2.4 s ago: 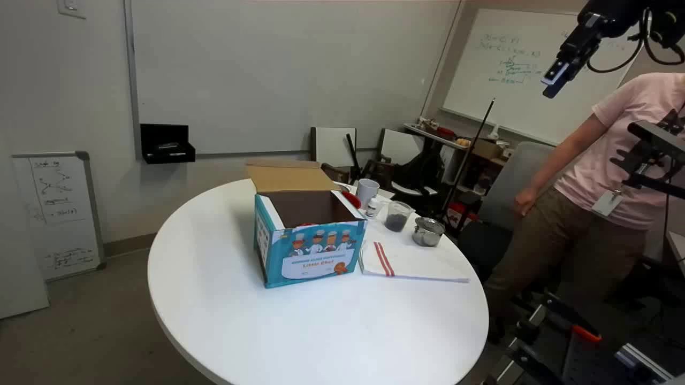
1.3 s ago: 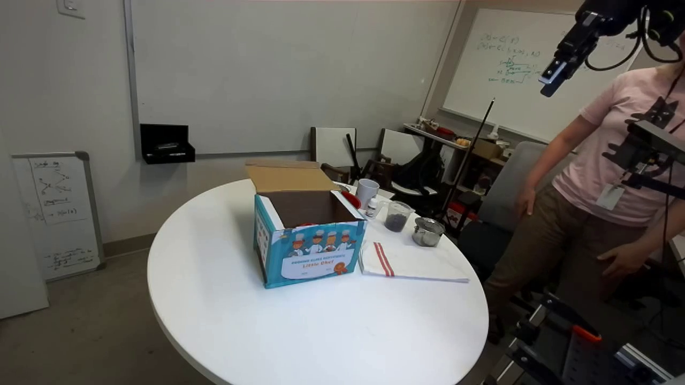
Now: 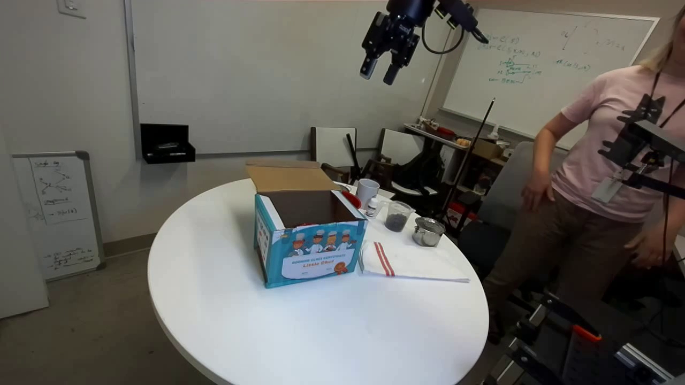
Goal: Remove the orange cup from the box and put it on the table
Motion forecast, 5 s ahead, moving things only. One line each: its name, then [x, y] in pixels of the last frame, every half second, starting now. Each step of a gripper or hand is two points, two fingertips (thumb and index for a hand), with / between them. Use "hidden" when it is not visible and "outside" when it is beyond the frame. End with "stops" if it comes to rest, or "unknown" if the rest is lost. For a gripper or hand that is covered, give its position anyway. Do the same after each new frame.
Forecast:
hand on the left: [553, 200]/[533, 211] [569, 215]/[559, 224] [567, 231]/[561, 234] [560, 236]/[554, 237] [559, 237]/[554, 237] [563, 239]/[556, 240] [566, 239]/[559, 240] [563, 238]/[556, 239] stops
hand on the right: [623, 249]/[632, 263] [648, 276]/[649, 289] [659, 286]/[662, 298] [663, 294]/[669, 303] [669, 299]/[674, 307] [674, 301]/[679, 308] [676, 302]/[681, 309] [675, 298]/[680, 306] [676, 295]/[680, 303] stops
gripper: [386, 83]/[364, 78] [371, 99]/[345, 95] [343, 143]/[316, 145] [330, 176]/[302, 178] [325, 176]/[295, 176] [306, 181]/[267, 180] [255, 190]/[203, 181] [278, 189]/[235, 179] [283, 188]/[240, 178] [301, 187]/[262, 177] [315, 197]/[279, 188]

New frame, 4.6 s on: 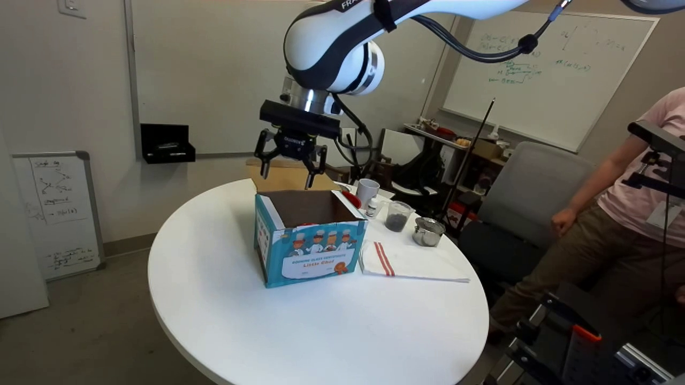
red-orange cup: hidden hidden hidden hidden hidden hidden hidden hidden hidden [293, 212] [295, 188]
hand on the left: [560, 234]/[553, 235] [559, 235]/[552, 236] [559, 235]/[552, 236] [559, 235]/[552, 236] [558, 234]/[552, 235] [554, 230]/[547, 232] [547, 226]/[541, 229] [537, 222]/[531, 225] [523, 219]/[517, 222] [510, 215]/[503, 219] [503, 213]/[497, 217]
hand on the right: [675, 293]/[681, 302] [674, 291]/[680, 302] [674, 291]/[680, 302] [673, 291]/[679, 302] [671, 291]/[677, 302] [668, 288]/[673, 299] [664, 284]/[668, 294] [652, 277]/[655, 288] [630, 268]/[633, 278] [609, 259]/[610, 269] [609, 252]/[611, 260]
gripper: [305, 188]/[266, 178] [316, 200]/[280, 192] [319, 216]/[283, 209] [321, 225]/[287, 218] [321, 224]/[287, 218] [318, 227]/[285, 223] [313, 232]/[282, 228] [297, 233]/[285, 231] [291, 231]/[288, 230] [285, 215]/[281, 214] [279, 183]/[276, 182]

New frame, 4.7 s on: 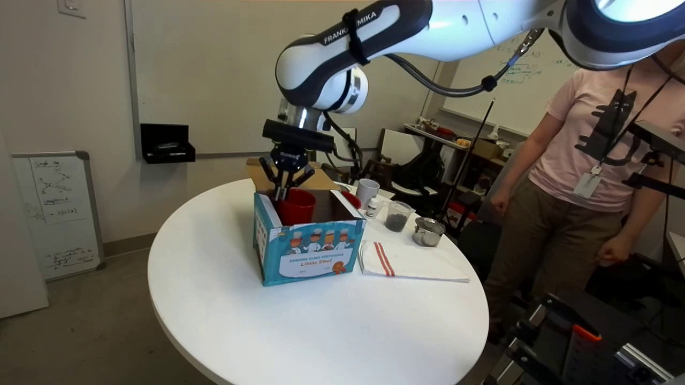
red-orange cup: [293, 212] [296, 168] [322, 159] [361, 170] [405, 196] [406, 202] [408, 208] [404, 214] [400, 232] [391, 243] [389, 245]
hand on the left: [503, 214]/[497, 217] [503, 213]/[497, 217] [521, 219]/[515, 222] [549, 229]/[542, 230] [574, 238]/[567, 238] [573, 238]/[566, 238] [572, 238]/[565, 238] [572, 237]/[565, 238] [570, 234]/[564, 235] [568, 235]/[562, 236] [564, 232]/[557, 233]
hand on the right: [599, 255]/[599, 264] [617, 249]/[620, 256] outside outside outside outside outside outside outside outside outside
gripper: [282, 202]/[279, 201] [278, 159]/[274, 158] [304, 126]/[300, 125] [345, 156]/[342, 155] [390, 180]/[387, 178] [396, 188]/[393, 186] [396, 194]/[393, 192] [392, 201]/[390, 199] [391, 219]/[389, 218] [384, 230]/[382, 229] [379, 234]/[377, 232]

